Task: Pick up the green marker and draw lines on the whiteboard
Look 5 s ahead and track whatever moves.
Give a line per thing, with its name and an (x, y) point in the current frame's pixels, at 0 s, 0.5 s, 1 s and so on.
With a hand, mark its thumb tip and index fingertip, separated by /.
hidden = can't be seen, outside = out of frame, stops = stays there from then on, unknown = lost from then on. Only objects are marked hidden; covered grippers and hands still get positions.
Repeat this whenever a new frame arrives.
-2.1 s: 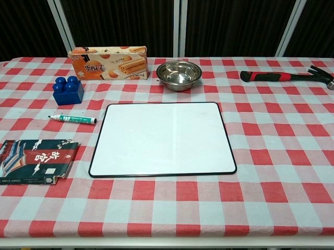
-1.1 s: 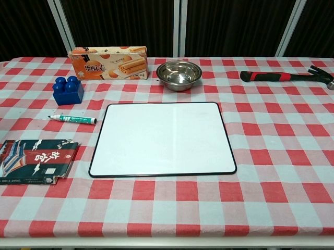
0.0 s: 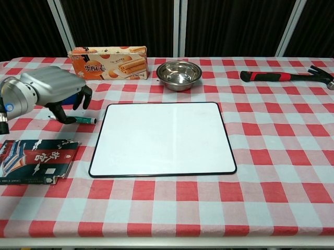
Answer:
green and white marker: (73, 119) (73, 119) (74, 119) (71, 121) (71, 122) (81, 113) (110, 105) (129, 106) (138, 109) (156, 110) (147, 108)
five-fingered robot hand: (75, 120)/(85, 108) (80, 124)/(89, 114) (82, 122)/(89, 115) (82, 124)/(88, 117) (82, 125)/(87, 117) (92, 114)/(96, 105) (118, 104)/(122, 95) (135, 105)/(138, 95) (144, 108)/(146, 98) (162, 108)/(164, 98) (153, 106)/(155, 97)

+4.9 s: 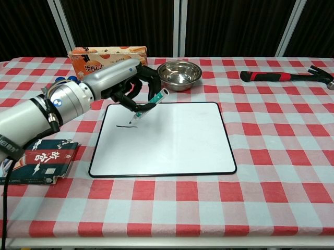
green and white marker: (149, 107) (139, 115) (159, 118) (151, 103) (98, 107) (114, 111) (139, 118) (140, 123) (154, 127) (167, 117) (119, 98)
five-fingered robot hand: (155, 105)/(157, 95) (146, 112)/(148, 103) (166, 117)/(169, 107) (157, 101)/(160, 91) (107, 107)/(111, 97) (123, 109)/(126, 99) (147, 116)/(150, 106) (149, 121)/(152, 111) (164, 125)/(167, 115) (176, 116)/(180, 106) (129, 101)/(135, 92)

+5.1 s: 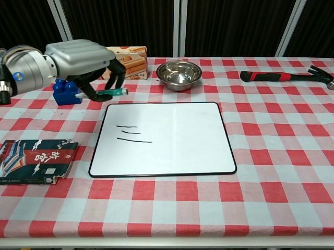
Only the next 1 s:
green and white marker: (101, 94) (62, 110) (67, 114)
five-fingered robot hand: (112, 97)/(118, 89) (70, 110)/(79, 105) (35, 96)/(44, 70)

